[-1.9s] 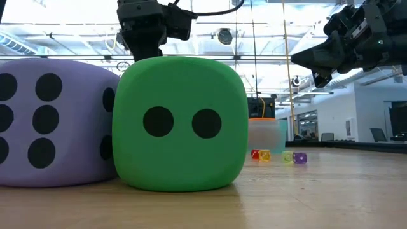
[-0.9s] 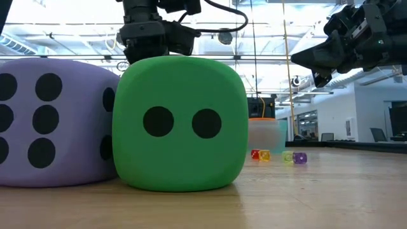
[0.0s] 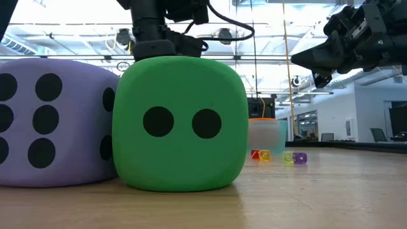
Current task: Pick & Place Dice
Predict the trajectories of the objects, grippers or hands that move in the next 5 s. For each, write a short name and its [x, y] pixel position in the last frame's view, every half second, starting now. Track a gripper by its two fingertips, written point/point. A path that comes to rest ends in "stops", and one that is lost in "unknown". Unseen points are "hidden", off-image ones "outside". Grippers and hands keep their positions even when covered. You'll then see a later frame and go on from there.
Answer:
robot's left gripper: [158, 128]/[156, 128] [164, 98]/[160, 89] [164, 105]/[159, 96] [162, 118]/[154, 109] [166, 115]/[160, 111] [170, 104]/[161, 98] [161, 107]/[129, 101] [169, 97]/[133, 102] [182, 88]/[137, 98] [187, 91]/[139, 100] [187, 106]/[137, 112]

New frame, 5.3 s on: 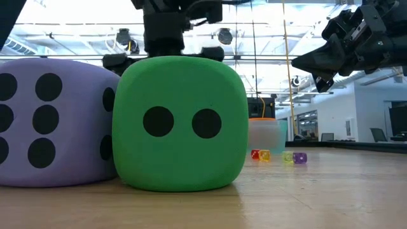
translucent teal plastic bin: [253, 136] [253, 136] [253, 136] [255, 136] [257, 136] [244, 136] [236, 135] [241, 135] [238, 135] stops
large orange foam die: [262, 134] [262, 134] [262, 134] [264, 134] [267, 134] [256, 133] [249, 133] [255, 131] [251, 132] stops
robot's left gripper: [195, 116]/[145, 122] [192, 126]/[147, 127] [205, 74]/[178, 78] [212, 71]/[206, 77] [208, 100]/[204, 106] [198, 122]/[191, 129] [199, 119]/[192, 129] [203, 111]/[195, 119] [201, 112]/[193, 116] [201, 121]/[192, 125] [202, 121]/[193, 123]
robot's right gripper: [291, 61]/[291, 61] [291, 61]/[291, 61] [291, 59]/[291, 59] [291, 60]/[291, 60] [291, 59]/[291, 59] [291, 58]/[291, 58] [291, 58]/[291, 58] [291, 60]/[291, 60] [278, 72]/[278, 72] [242, 70]/[242, 70] [213, 102]/[213, 102]

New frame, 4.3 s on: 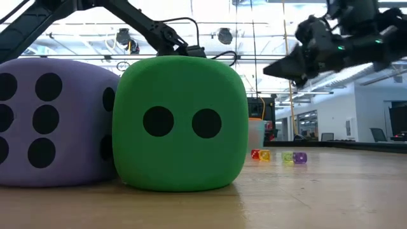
translucent teal plastic bin: [234, 135] [237, 135] [239, 135] stops
large orange foam die: [247, 133] [250, 133] [253, 132] [253, 132] [255, 132] [256, 132] [256, 132] [256, 132] [256, 132] [253, 133] [252, 133]
robot's left gripper: [199, 123]/[190, 127] [202, 121]/[193, 124] [203, 120]/[194, 122] [208, 119]/[196, 122] [209, 105]/[198, 106] [187, 70]/[182, 65] [160, 108]/[161, 105] [159, 120]/[159, 120] [160, 123]/[160, 122] [161, 122]/[162, 122] [164, 121]/[164, 121]
robot's right gripper: [260, 70]/[260, 70] [218, 87]/[218, 87] [203, 100]/[203, 100] [197, 119]/[197, 119] [199, 122]/[199, 122] [196, 89]/[196, 89] [229, 76]/[229, 76] [246, 104]/[246, 104] [250, 136]/[250, 136] [255, 142]/[255, 142] [258, 139]/[258, 139]

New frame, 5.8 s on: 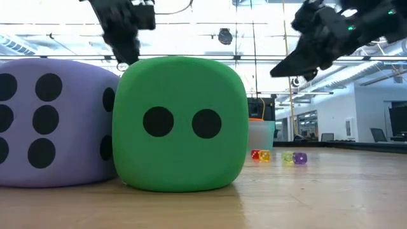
large purple foam die: [54, 122] [54, 122] [54, 122] [54, 122] [54, 122] [54, 122] [55, 121] [53, 122] [54, 123] [63, 119] [74, 113]
large green foam die: [180, 123] [180, 123] [180, 123] [180, 123] [180, 123] [180, 123] [180, 123] [180, 123] [180, 123] [188, 124] [198, 125]
robot's left gripper: [142, 71]/[142, 70] [114, 45]/[109, 35] [99, 39]/outside [110, 62]/outside [109, 72]/[62, 27] [100, 78]/[46, 35] [101, 84]/[44, 49] [98, 107]/[34, 83] [104, 125]/[45, 112] [108, 125]/[52, 113] [125, 125]/[83, 117]
robot's right gripper: [271, 72]/[271, 72] [298, 43]/[298, 43] [298, 45]/[298, 45] [302, 46]/[302, 46] [302, 35]/[302, 35] [302, 37]/[302, 37] [302, 37]/[302, 37] [302, 38]/[302, 38] stops

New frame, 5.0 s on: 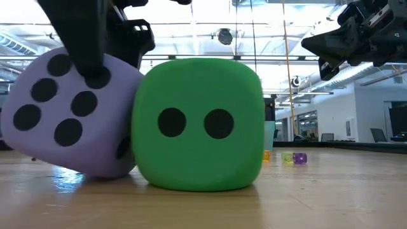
large purple foam die: [74, 113] [72, 109] [89, 123] [86, 124] [89, 119] [75, 106] [61, 110] [55, 116] [50, 115] [48, 116] [45, 117]
large green foam die: [198, 125] [203, 125] [209, 125] [211, 125] [211, 125] [211, 125] [215, 125] stops
robot's left gripper: [125, 125]/[83, 117] [124, 88]/[94, 66] [124, 74]/[100, 49] [140, 65]/[109, 19] [122, 95]/[91, 63] [118, 92]/[83, 56] [114, 72]/[87, 22] [107, 67]/outside [86, 107]/[43, 51] [72, 133]/outside [76, 142]/outside
robot's right gripper: [302, 40]/[302, 40] [302, 41]/[302, 41] [302, 42]/[302, 42] [302, 42]/[302, 42] [302, 45]/[302, 45] [302, 45]/[302, 45] [302, 45]/[302, 45] [302, 46]/[302, 46] [302, 48]/[302, 48] stops

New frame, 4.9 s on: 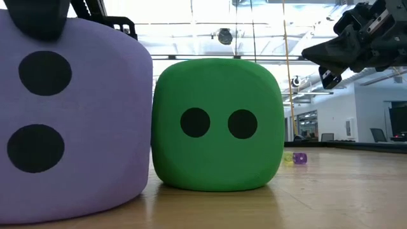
large purple foam die: [45, 116] [43, 118] [82, 125] [141, 79] hidden hidden hidden hidden hidden hidden hidden
robot's left gripper: [73, 140]/outside [82, 144]/[17, 140] [106, 128]/[67, 149] [148, 72]/[135, 84] [191, 69]/[186, 76] [196, 94]/[188, 98] [196, 108]/[187, 112] [188, 115]/[179, 119] [191, 121]/[181, 124] [195, 120]/[188, 124] [194, 117]/[189, 119]
robot's right gripper: [302, 51]/[302, 51] [302, 51]/[302, 51] [302, 51]/[302, 51] [302, 53]/[302, 53] [303, 60]/[303, 60] [302, 63]/[302, 63] [298, 55]/[298, 55] [298, 55]/[298, 55] [288, 60]/[288, 60] [272, 72]/[272, 72] [268, 72]/[268, 72]

